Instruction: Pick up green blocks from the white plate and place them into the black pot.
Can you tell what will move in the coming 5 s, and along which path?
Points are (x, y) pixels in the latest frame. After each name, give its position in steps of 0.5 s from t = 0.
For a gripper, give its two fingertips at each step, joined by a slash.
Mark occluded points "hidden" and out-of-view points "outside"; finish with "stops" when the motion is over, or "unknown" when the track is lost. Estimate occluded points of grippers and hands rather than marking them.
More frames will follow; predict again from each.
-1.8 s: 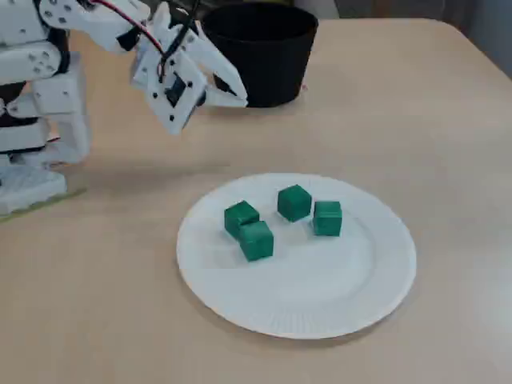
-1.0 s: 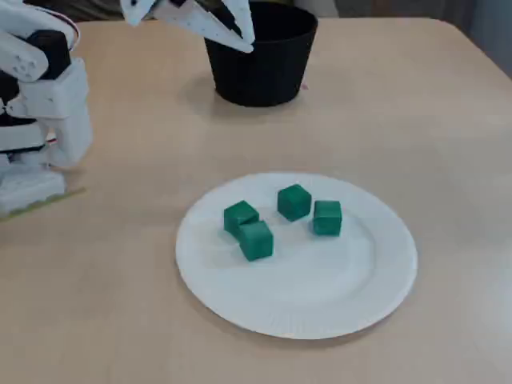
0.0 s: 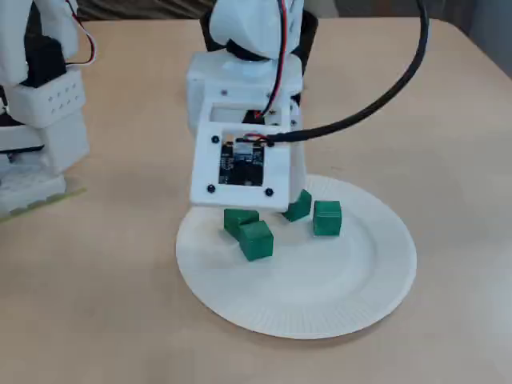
green block: (327, 218) hidden hidden hidden hidden hidden (246, 6) hidden hidden hidden hidden
gripper: (227, 196)/(282, 203) (284, 186)/(350, 188) (291, 213)/(356, 218) (302, 230)/(321, 232) (382, 81)/(402, 69) outside (250, 17)/outside (268, 15)/(278, 5) (263, 100)/(264, 100) (263, 148)/(264, 148) (266, 154)/(318, 167)

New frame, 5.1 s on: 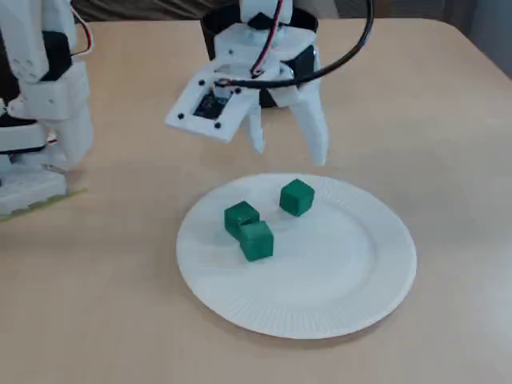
green block: (297, 198) (297, 198) (332, 145) (367, 92) (402, 39) hidden hidden hidden hidden hidden hidden
gripper: (264, 155)/(317, 172) (264, 176)/(315, 200) (284, 198)/(323, 217) (302, 206)/(317, 213) (394, 33)/(411, 20) outside (253, 8)/outside (269, 30)/(270, 29) (261, 120)/(261, 120) (222, 169)/(222, 168) (192, 213)/(219, 213)

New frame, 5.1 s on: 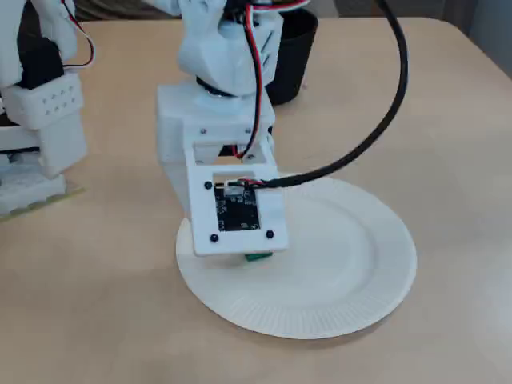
green block: (256, 241) hidden hidden (272, 224) (358, 145) hidden hidden hidden hidden hidden hidden
gripper: (190, 217)/(244, 217) (205, 226)/(282, 222) (219, 239)/(285, 234) (235, 242)/(254, 240) (386, 73)/(406, 59) outside outside (261, 2)/outside (287, 70)/(287, 70) (204, 150)/(204, 150) (177, 175)/(216, 209)

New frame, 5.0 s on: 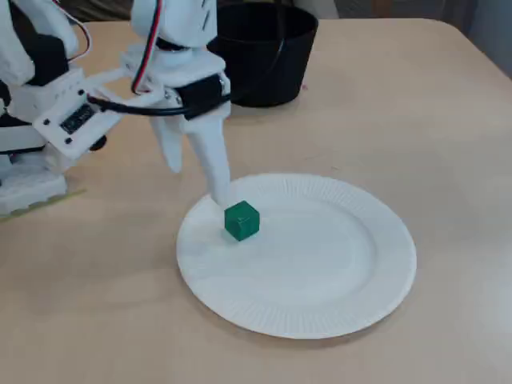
green block: (242, 220) (242, 220) (241, 219) (293, 201) (373, 52) hidden (246, 26) hidden hidden hidden hidden
gripper: (177, 175)/(216, 209) (212, 198)/(267, 230) (217, 211)/(252, 234) (263, 212)/(280, 219) outside outside (243, 1)/outside outside (231, 18)/(231, 18) (207, 126)/(207, 126) (206, 138)/(206, 138)

